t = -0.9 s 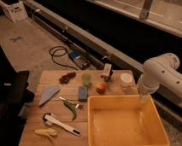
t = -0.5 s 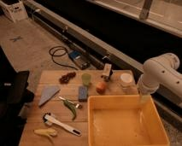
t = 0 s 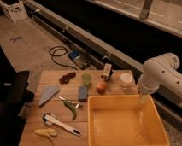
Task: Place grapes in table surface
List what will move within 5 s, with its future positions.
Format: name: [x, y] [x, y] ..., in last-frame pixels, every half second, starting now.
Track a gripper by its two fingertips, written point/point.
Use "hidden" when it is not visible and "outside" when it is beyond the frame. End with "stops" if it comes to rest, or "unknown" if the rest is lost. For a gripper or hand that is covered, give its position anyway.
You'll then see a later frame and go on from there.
robot's right gripper: [140, 104]/[136, 87] [140, 104]/[136, 87] [140, 104]/[136, 87] [134, 101]/[128, 85] [114, 100]/[107, 84] [106, 102]/[97, 87] [107, 101]/[99, 86] [104, 86]/[96, 73] [88, 78]/[79, 67] [88, 78]/[79, 67] [84, 75]/[75, 64]

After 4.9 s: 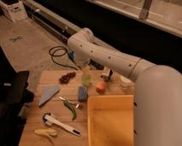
dark red grapes: [67, 78] [67, 78] [67, 78] [67, 78] [67, 78] [67, 78] [67, 78] [67, 78] [66, 78] [65, 76] [63, 74]
robot's right gripper: [86, 77]/[77, 66] [77, 72]/[67, 62] [71, 73]/[61, 64] [67, 76]/[58, 68] [68, 77]/[58, 69] [69, 80]/[60, 73] [70, 81]/[60, 73] [69, 82]/[62, 77] [65, 81]/[64, 80] [63, 75]/[62, 74] [64, 77]/[60, 73]

